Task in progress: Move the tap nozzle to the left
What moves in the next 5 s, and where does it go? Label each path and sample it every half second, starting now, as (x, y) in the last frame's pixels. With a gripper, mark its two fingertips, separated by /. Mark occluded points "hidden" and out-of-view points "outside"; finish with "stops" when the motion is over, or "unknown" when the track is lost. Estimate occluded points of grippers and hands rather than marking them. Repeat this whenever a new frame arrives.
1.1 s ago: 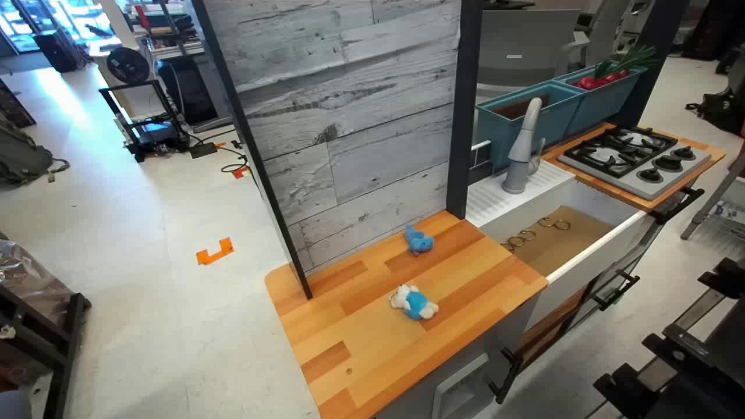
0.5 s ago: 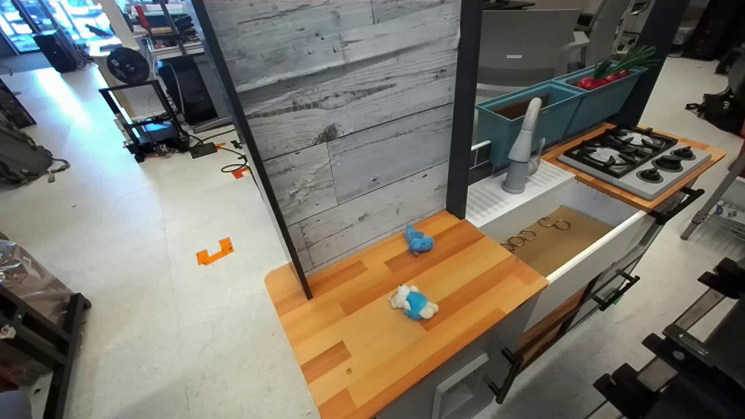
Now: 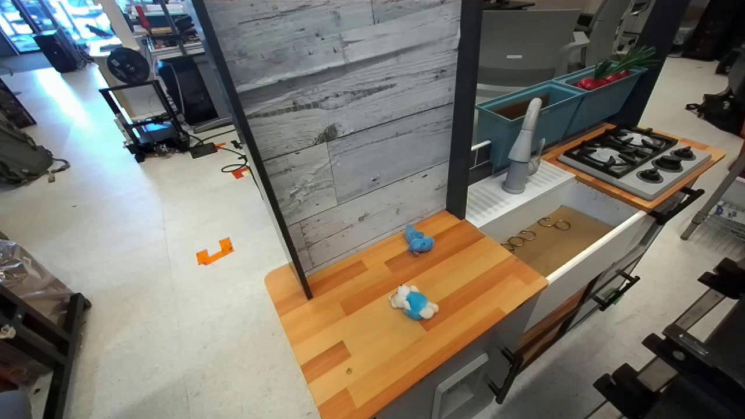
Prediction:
gray curved tap nozzle: (524, 143) (524, 143) (524, 143) (524, 143) (524, 143) (524, 143) (524, 143) (524, 143) (525, 143) (530, 143) (539, 141)
gripper: outside outside outside/(690, 3) (716, 69)/(633, 85) (662, 108)/(592, 121) (608, 127)/(546, 139) (572, 136)/(517, 147) (559, 140)/(508, 150) (565, 142)/(514, 153) (587, 133)/(535, 144) (614, 119)/(558, 132)

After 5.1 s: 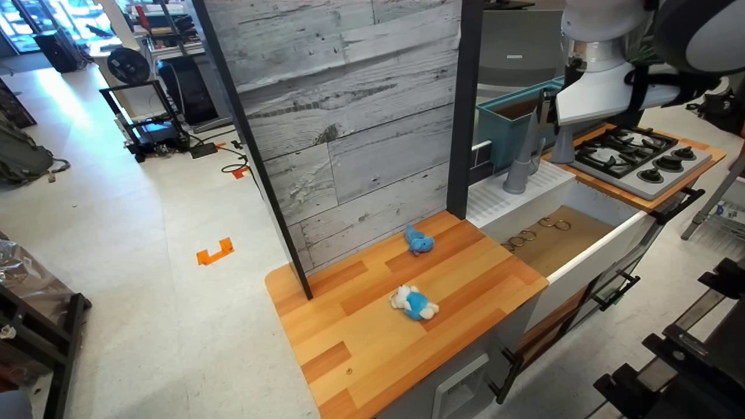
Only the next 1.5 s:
gripper: (615, 117)/(559, 129) (618, 117)/(562, 127) (619, 117)/(562, 126) (688, 97)/(619, 113)

